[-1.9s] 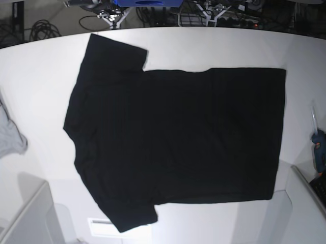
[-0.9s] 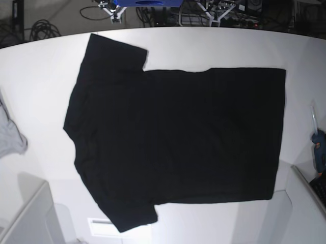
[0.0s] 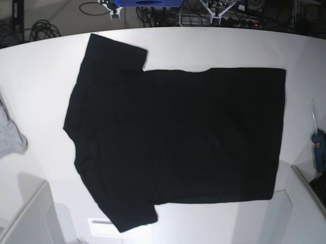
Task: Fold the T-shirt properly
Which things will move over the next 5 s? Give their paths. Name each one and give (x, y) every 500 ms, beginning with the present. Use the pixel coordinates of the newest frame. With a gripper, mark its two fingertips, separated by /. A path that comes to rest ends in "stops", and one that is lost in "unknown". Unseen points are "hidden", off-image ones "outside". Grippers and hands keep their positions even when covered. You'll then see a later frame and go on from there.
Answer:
robot's left gripper: (212, 4)/(212, 4) (214, 2)/(214, 2) outside (250, 5)/(250, 5) (271, 23)/(270, 23) (276, 50)/(272, 50) (295, 54)/(279, 60) (287, 67)/(275, 76) (282, 77)/(270, 87) (273, 80)/(273, 81) (266, 69)/(266, 70)
robot's right gripper: outside outside outside (88, 1)/(87, 1) (56, 33)/(56, 32) (84, 73)/(71, 67) (90, 66)/(78, 59) (99, 61)/(90, 57) (99, 61)/(91, 57) (97, 59)/(95, 58) (92, 58)/(91, 58)

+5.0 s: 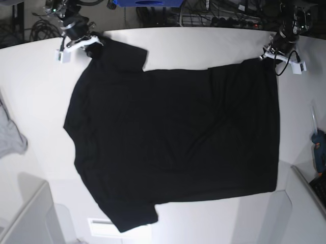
black T-shirt: (169, 130) (160, 117) (159, 113) (159, 118) (160, 126) (161, 134) (161, 139) (161, 141) stops
robot's left gripper: (266, 69)/(266, 70) (262, 55)/(262, 55) (259, 56)/(259, 56) (264, 72)/(263, 72) (269, 87)/(269, 88) (271, 98)/(270, 98) (273, 102)/(273, 102) (275, 112)/(274, 112) (278, 117)/(277, 117) (270, 120)/(270, 120) (284, 122)/(270, 131)
robot's right gripper: (92, 58)/(91, 58) (76, 46)/(75, 46) (74, 55)/(74, 55) (75, 77)/(75, 77) (70, 105)/(70, 105) (72, 119)/(72, 119) (78, 134)/(77, 134) (79, 139)/(78, 138) (76, 140)/(76, 140) (76, 140)/(76, 140) (73, 145)/(66, 140)

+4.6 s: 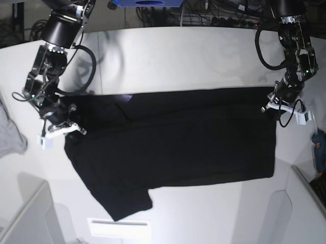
black T-shirt: (160, 142) (160, 142) (160, 142) (160, 142) (160, 142) (161, 142) (161, 127) (162, 110) (166, 99) (167, 93) (166, 91)
robot's left gripper: (270, 120)/(270, 120) (295, 125)/(280, 136) (292, 83)/(280, 95) (282, 90)/(271, 102) (274, 96)/(270, 100) (273, 96)/(272, 97) (273, 89)/(272, 89) (271, 68)/(270, 68) (277, 54)/(276, 55) (281, 53)/(280, 53) (281, 49)/(280, 49)
robot's right gripper: (76, 140)/(76, 140) (70, 142)/(64, 137) (62, 105)/(55, 93) (67, 98)/(61, 86) (65, 110)/(61, 98) (62, 108)/(62, 107) (54, 96)/(54, 96) (55, 72)/(55, 71) (57, 60)/(56, 60) (58, 49)/(58, 48) (58, 49)/(58, 49)

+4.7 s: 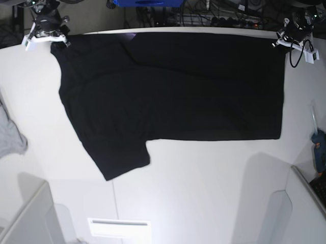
robot's left gripper: (281, 53)/(280, 53) (283, 48)/(278, 50) (319, 56)/(302, 69) (318, 72)/(304, 83) (313, 84)/(313, 84) (318, 80)/(308, 88) (318, 80)/(309, 88) (321, 81)/(312, 90) (305, 120)/(290, 132) (292, 132)/(274, 142) (287, 134)/(268, 143)
robot's right gripper: (58, 49)/(58, 49) (60, 51)/(56, 45) (33, 65)/(28, 56) (56, 133)/(50, 126) (82, 163)/(70, 156) (90, 166)/(78, 160) (101, 164)/(88, 161) (98, 161)/(98, 161) stops

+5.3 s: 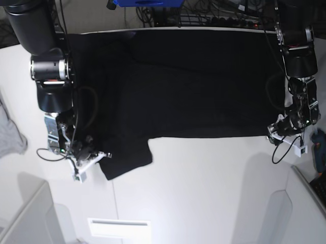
black T-shirt: (167, 89) (167, 89) (166, 89) (165, 89) (164, 89) (164, 88) (165, 84) (164, 80) (163, 76) (163, 72) (163, 68)
robot's left gripper: (281, 135)/(269, 141) (271, 137)/(271, 137) (269, 137)/(269, 137) (269, 137)/(268, 138) (268, 136)/(267, 136) (274, 135)/(273, 136) (272, 122)/(272, 123) (275, 116)/(274, 116) (276, 104)/(275, 104) (276, 96)/(275, 96) (279, 90)/(279, 90)
robot's right gripper: (98, 161)/(98, 160) (98, 161)/(97, 160) (98, 162)/(98, 162) (92, 164)/(92, 164) (80, 156)/(79, 156) (81, 151)/(81, 151) (73, 140)/(72, 140) (70, 132)/(70, 132) (71, 125)/(71, 125) (62, 112)/(62, 112) (65, 101)/(64, 101)

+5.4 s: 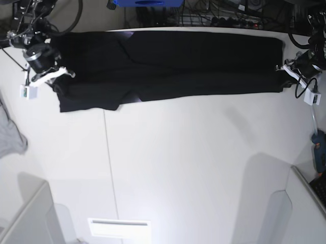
robot's left gripper: (279, 86)/(279, 86) (277, 84)/(276, 84) (277, 83)/(276, 83) (276, 76)/(275, 76) (282, 74)/(281, 74) (273, 69)/(272, 69) (278, 66)/(277, 66) (298, 70)/(280, 68) (280, 68)/(280, 68) (280, 66)/(280, 66) (280, 66)/(280, 65)
robot's right gripper: (60, 95)/(59, 95) (63, 85)/(62, 85) (56, 77)/(56, 77) (57, 68)/(57, 68) (58, 62)/(58, 62) (66, 56)/(66, 55) (66, 56)/(65, 56) (61, 56)/(56, 53) (62, 85)/(62, 85) (61, 84)/(61, 84) (69, 81)/(68, 81)

